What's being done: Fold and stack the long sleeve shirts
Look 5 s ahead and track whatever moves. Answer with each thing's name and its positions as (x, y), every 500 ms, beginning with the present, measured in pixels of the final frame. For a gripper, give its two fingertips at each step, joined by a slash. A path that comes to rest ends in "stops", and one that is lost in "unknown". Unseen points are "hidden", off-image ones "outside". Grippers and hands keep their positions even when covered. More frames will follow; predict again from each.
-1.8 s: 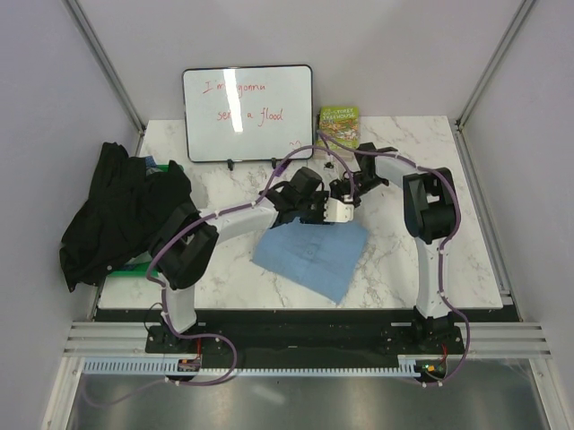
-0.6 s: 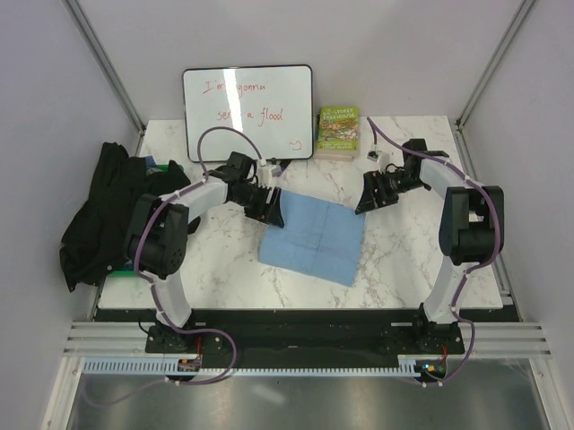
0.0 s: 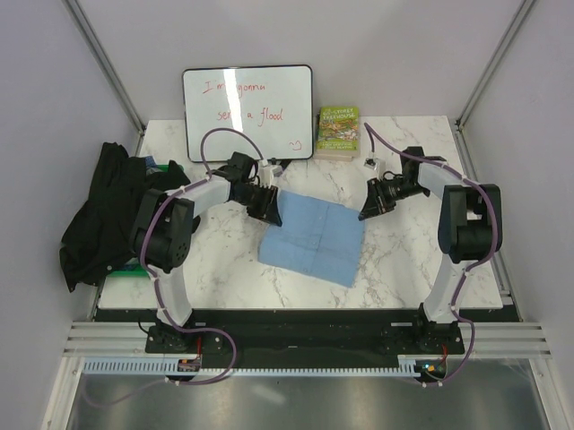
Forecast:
folded blue collared shirt: (314, 237) (314, 238) (321, 228) (321, 228) (319, 230) stops
robot's left gripper: (277, 223)/(281, 224) (280, 222)/(280, 222) (268, 217)/(274, 217) (276, 234)/(284, 235) (286, 250)/(296, 246) (280, 246)/(289, 244) (294, 188)/(306, 189) (288, 190)/(298, 195) (283, 188)/(293, 192) (286, 192)/(287, 192) (280, 187)/(280, 187)
robot's right gripper: (359, 218)/(361, 217) (363, 216)/(363, 216) (362, 207)/(363, 207) (361, 191)/(377, 187) (328, 248)/(339, 252) (328, 239)/(337, 241) (335, 197)/(347, 197) (337, 196)/(349, 194) (340, 206)/(351, 203) (345, 205)/(345, 205) (342, 209)/(345, 209)

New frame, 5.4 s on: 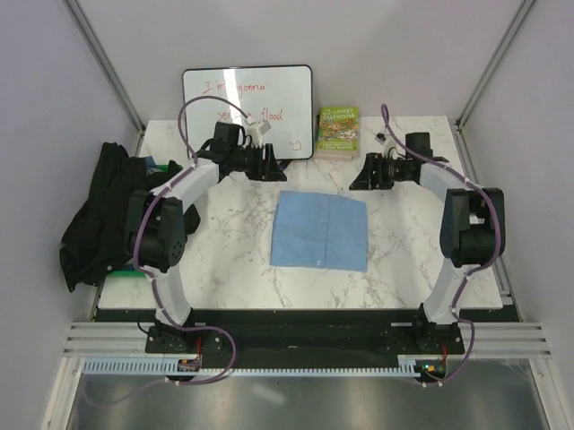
folded blue collared shirt: (320, 230) (320, 230) (345, 228) (346, 230) (346, 230) (346, 230) (338, 223) (299, 173) (308, 206) (318, 231) (320, 232)
robot's left gripper: (279, 178)/(287, 180) (300, 198)/(306, 197) (300, 235)/(305, 234) (270, 234)/(284, 233) (291, 226)/(302, 222) (310, 227)/(318, 223) (310, 222)/(310, 222) (290, 166)/(290, 166) (320, 231)/(320, 231) (358, 244)/(363, 266) (280, 199)/(287, 206)
robot's right gripper: (350, 188)/(362, 187) (337, 202)/(345, 204) (328, 193)/(336, 190) (332, 202)/(341, 195) (335, 226)/(343, 221) (335, 226)/(343, 221) (334, 222)/(344, 218) (383, 188)/(394, 188) (386, 215)/(394, 220) (396, 223)/(404, 234) (370, 237)/(377, 245)

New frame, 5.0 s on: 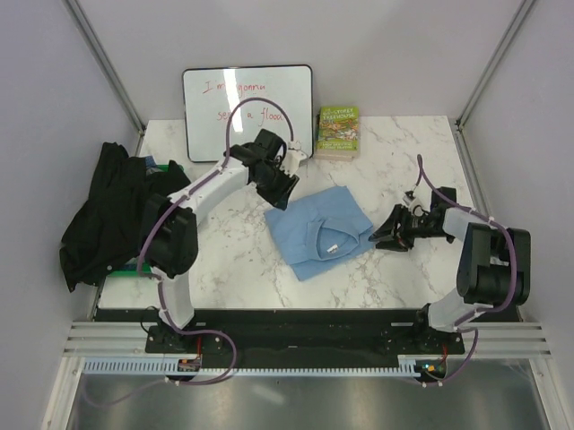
folded blue collared shirt: (320, 232) (323, 246) (325, 257) (327, 259) (326, 270) (326, 271) (323, 267) stops
robot's left gripper: (279, 203)/(286, 209) (289, 248)/(293, 252) (313, 230)/(319, 236) (288, 238)/(294, 240) (287, 255)/(292, 256) (296, 234)/(299, 234) (279, 230)/(285, 229) (272, 219)/(281, 221) (273, 227)/(279, 228) (283, 220)/(285, 221) (283, 221)/(291, 222)
robot's right gripper: (370, 238)/(376, 245) (361, 217)/(363, 218) (379, 179)/(388, 179) (368, 238)/(376, 237) (372, 224)/(380, 222) (368, 226)/(373, 226) (362, 239)/(366, 239) (358, 221)/(369, 218) (356, 227)/(356, 227) (356, 207)/(356, 207) (343, 243)/(345, 242)

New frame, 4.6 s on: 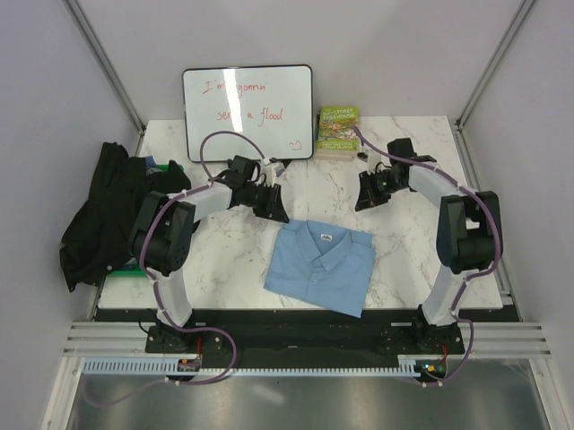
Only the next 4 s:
folded blue collared shirt: (321, 266) (321, 266) (349, 251) (402, 224) (400, 227) (401, 185) (406, 143) (409, 140) (410, 140)
robot's left gripper: (286, 220)/(289, 221) (280, 214)/(289, 216) (263, 204)/(275, 205) (259, 201)/(273, 203) (256, 188)/(273, 194) (254, 185)/(272, 191) (245, 184)/(264, 189) (242, 180)/(262, 184) (229, 180)/(252, 185)
robot's right gripper: (357, 209)/(358, 209) (338, 258)/(341, 257) (359, 233)/(366, 234) (409, 211)/(430, 207) (398, 250)/(417, 234) (390, 212)/(415, 207) (393, 153)/(416, 151) (393, 154)/(418, 151) (405, 145)/(436, 135)

